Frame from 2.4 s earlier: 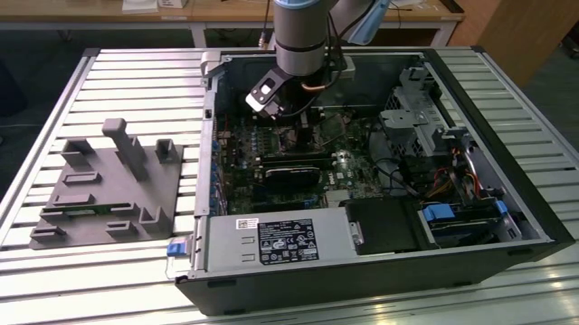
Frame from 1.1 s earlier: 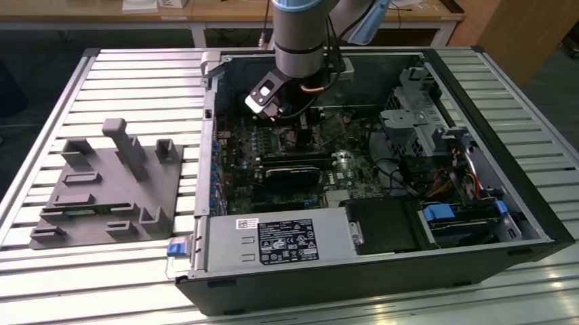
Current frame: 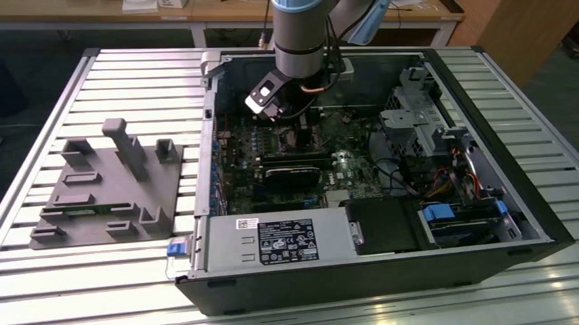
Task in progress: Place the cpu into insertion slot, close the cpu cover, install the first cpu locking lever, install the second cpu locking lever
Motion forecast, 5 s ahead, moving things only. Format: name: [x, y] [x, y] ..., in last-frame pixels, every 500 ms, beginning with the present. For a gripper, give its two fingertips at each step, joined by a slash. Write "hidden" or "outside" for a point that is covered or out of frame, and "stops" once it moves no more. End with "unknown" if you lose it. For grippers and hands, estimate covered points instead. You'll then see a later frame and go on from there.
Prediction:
gripper: [300, 153]/[297, 135] [300, 151]/[297, 133] [301, 147]/[298, 129] [301, 146]/[298, 128] [301, 146]/[298, 128] [301, 144]/[298, 131] [300, 140]/[299, 135] [299, 138]/[299, 138] [299, 137]/[299, 137] [300, 134]/[300, 134] [300, 130]/[300, 130]

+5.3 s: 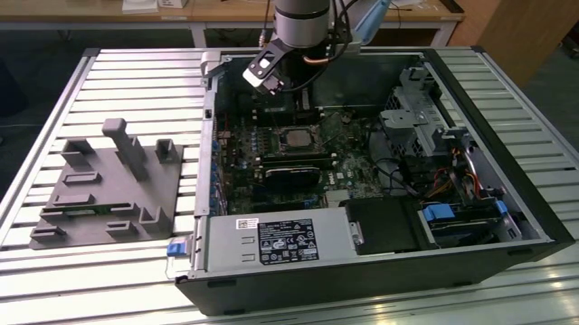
gripper: [301, 128]/[301, 128] [301, 127]/[301, 127] [301, 127]/[301, 126] [302, 127]/[302, 126] [304, 127]/[303, 126] [305, 126]/[305, 126] [306, 126]/[306, 126] [308, 126]/[308, 126] [310, 126]/[310, 126] stops

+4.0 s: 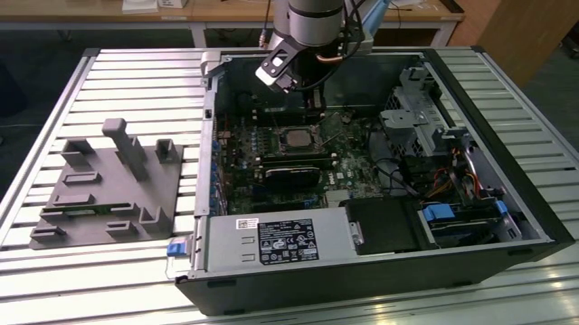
gripper: [310, 126]/[310, 126] [312, 126]/[311, 126] [313, 126]/[313, 126] [315, 126]/[315, 126] [319, 126]/[318, 125] [320, 125]/[320, 125] [322, 125]/[322, 125] [324, 125]/[324, 125] [326, 125]/[326, 125] stops

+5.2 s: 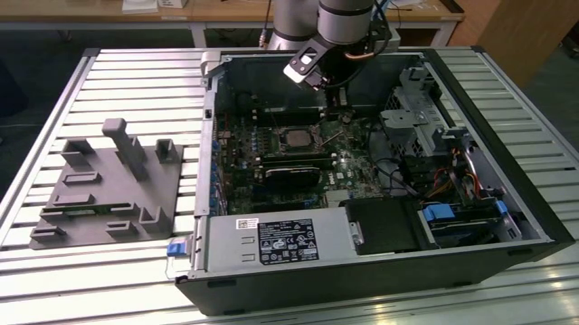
gripper: [330, 124]/[330, 124] [331, 122]/[331, 122] [331, 121]/[331, 121] [333, 121]/[333, 121] [337, 121]/[337, 121] [342, 121]/[342, 121] [346, 121]/[346, 121] [349, 122]/[349, 121] [350, 124]/[350, 124] [349, 127]/[349, 127] [348, 130]/[348, 130]

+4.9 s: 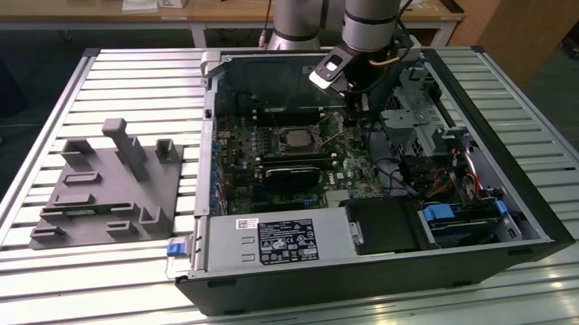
metal CPU socket cover: [331, 127] [331, 127] [329, 126] [327, 125] [327, 125] [324, 124] [321, 123] [315, 125] [303, 134] [298, 138] [298, 138]
gripper: [348, 130]/[348, 129] [348, 130]/[348, 130] [342, 131]/[342, 130] [337, 131]/[337, 131] [337, 131]/[337, 131] [334, 131]/[334, 131] [330, 132]/[330, 131] [324, 132]/[324, 132] [320, 132]/[320, 132] [315, 133]/[315, 132] [312, 133]/[312, 133]

